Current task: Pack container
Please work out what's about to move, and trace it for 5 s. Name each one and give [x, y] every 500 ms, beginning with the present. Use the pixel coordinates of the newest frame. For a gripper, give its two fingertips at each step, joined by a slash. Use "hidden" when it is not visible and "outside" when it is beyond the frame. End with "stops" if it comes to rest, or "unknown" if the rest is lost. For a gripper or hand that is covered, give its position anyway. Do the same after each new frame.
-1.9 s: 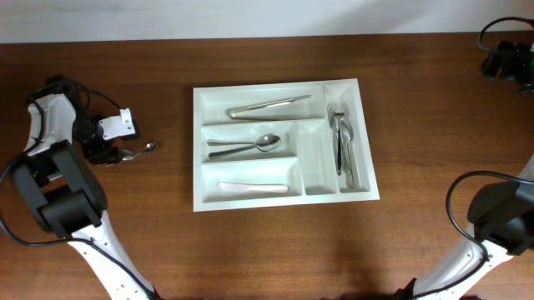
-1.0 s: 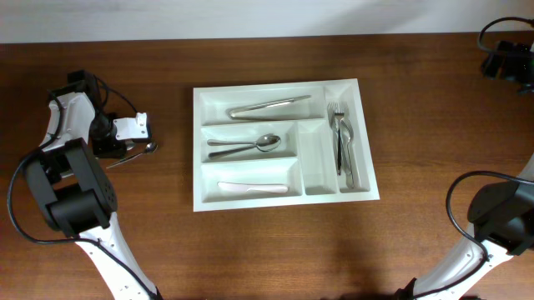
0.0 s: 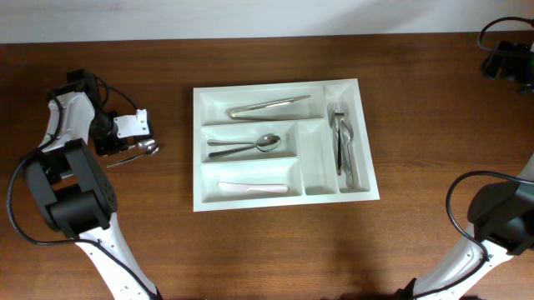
small metal teaspoon: [128, 149] [130, 151] [130, 150] [131, 149] [132, 152] [131, 145] [128, 125] [168, 121] [218, 123] [257, 141] [259, 164]
robot's left gripper: [123, 149]/[123, 149] [125, 152]/[125, 152] [125, 151]/[125, 151] [125, 149]/[125, 149] [127, 155]/[127, 155] [126, 148]/[126, 148] [122, 128]/[122, 128] [131, 101]/[131, 101] [207, 108]/[207, 108] [256, 144]/[256, 144] [254, 173]/[254, 173]

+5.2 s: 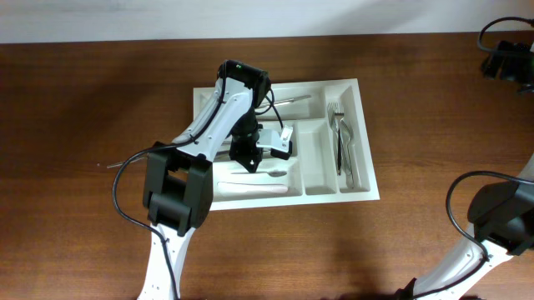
robot's left gripper: [255, 170]/[255, 172] [243, 162]/[243, 175] [150, 95]/[174, 134] [147, 142]/[177, 143] [153, 144]/[175, 148] [151, 152]/[160, 155] [154, 150]/[154, 150] [148, 161]/[148, 161] [164, 106]/[164, 106] [262, 125]/[262, 125] [282, 166]/[282, 166]

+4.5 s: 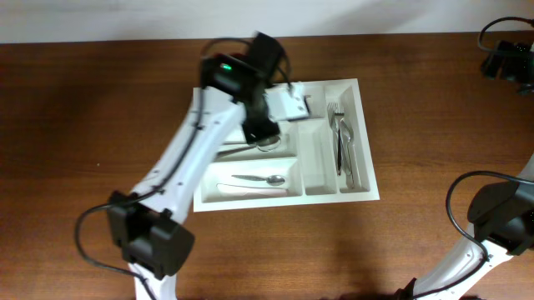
robot's left gripper: [266, 129]/[266, 129] [282, 167]/[282, 167] [275, 183]/[275, 183] [265, 176]/[272, 191] [235, 104]/[260, 137] [97, 85]/[146, 93] [36, 105]/[88, 100] stops
robot's right gripper: [483, 67]/[524, 81] [483, 67]/[524, 81] [483, 67]/[524, 81] [483, 67]/[524, 81] [483, 67]/[524, 81] [497, 67]/outside [457, 46]/[494, 54] [358, 47]/[393, 40] [339, 46]/[374, 35] outside [402, 122]/[465, 83]

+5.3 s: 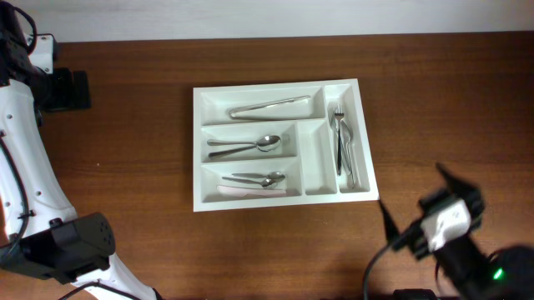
robot's left gripper: [36, 104]/[88, 98] [36, 104]/[88, 98] [36, 104]/[88, 98] [36, 104]/[88, 98] [36, 104]/[88, 98] [36, 104]/[88, 98] [36, 104]/[88, 98] [26, 89]/[89, 88] [51, 148]/[115, 142] [113, 180]/[165, 183] [122, 188]/[171, 192]
robot's right gripper: [382, 192]/[434, 161] [358, 213]/[400, 188] [351, 205]/[391, 183] stops

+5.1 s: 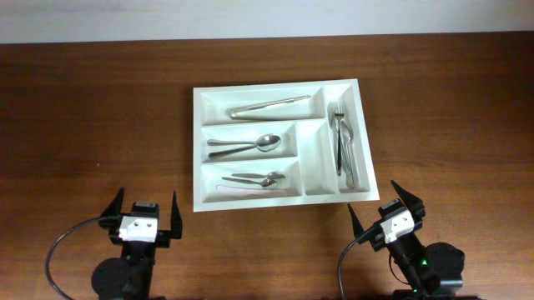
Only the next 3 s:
robot's left gripper: [125, 189]/[173, 193] [129, 193]/[176, 198] [134, 200]/[179, 204] stops

